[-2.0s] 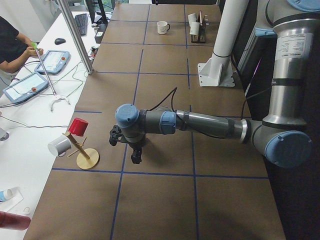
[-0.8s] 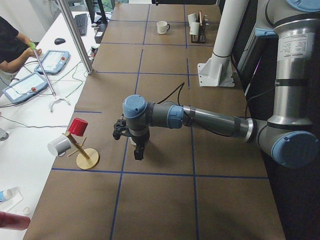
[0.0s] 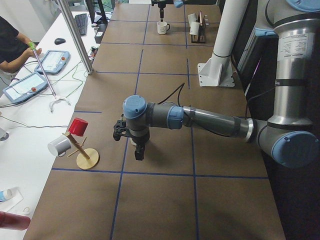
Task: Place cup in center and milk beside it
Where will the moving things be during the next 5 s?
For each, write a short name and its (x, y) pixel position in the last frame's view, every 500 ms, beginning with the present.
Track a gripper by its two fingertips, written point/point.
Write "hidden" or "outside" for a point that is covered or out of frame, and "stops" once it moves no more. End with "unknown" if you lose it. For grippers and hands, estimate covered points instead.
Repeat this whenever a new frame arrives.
white mug with dark handle: (163, 28) (163, 29) (160, 40) (157, 51) (154, 58) (152, 62) (150, 66) stops
blue and white milk carton: (138, 134) (138, 134) (138, 134) (138, 134) (138, 134) (138, 134) (138, 134) (138, 134) (138, 134) (136, 127) (134, 117)
robot's left gripper: (142, 158)/(145, 141) (142, 158)/(145, 141) (142, 158)/(145, 141) (142, 158)/(145, 141) (140, 158)/(144, 141) (138, 154)/(142, 138) (128, 133)/(135, 118) (127, 130)/(135, 117) (132, 132)/(138, 119) (134, 131)/(140, 120) (132, 115)/(134, 109)
robot's right gripper: (162, 23)/(161, 19) (162, 27)/(162, 24) (159, 29)/(159, 28) (157, 46)/(157, 45) (151, 59)/(151, 58) (150, 63)/(150, 63) (145, 51)/(149, 48) (147, 39)/(150, 36) stops

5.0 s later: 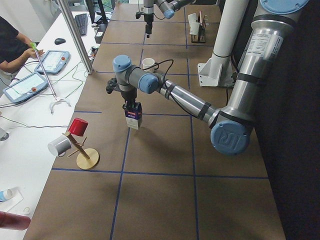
blue and white milk carton: (134, 116) (146, 82) (147, 74) (148, 69) stops
robot's left gripper: (132, 112)/(134, 107) (144, 79)/(144, 74) (150, 65)/(149, 62) (148, 66)/(148, 62) (147, 65)/(146, 58) (147, 66)/(147, 56) (143, 86)/(146, 76) (127, 125)/(134, 112) (117, 167)/(125, 149) (126, 174)/(131, 155) (135, 178)/(139, 159)
robot's right gripper: (148, 39)/(150, 35) (148, 35)/(150, 31) (148, 33)/(150, 29) (148, 33)/(150, 29) (148, 32)/(150, 29) (147, 27)/(149, 23) (147, 14)/(148, 10) (149, 4)/(149, 1) outside (151, 2)/outside (152, 4)/(151, 0)

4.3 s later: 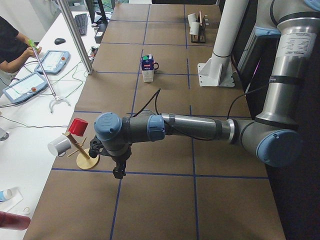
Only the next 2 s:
robot's left gripper: (123, 174)/(129, 155) (131, 175)/(135, 156) (140, 183)/(144, 164) (141, 181)/(145, 163) (142, 180)/(145, 162)

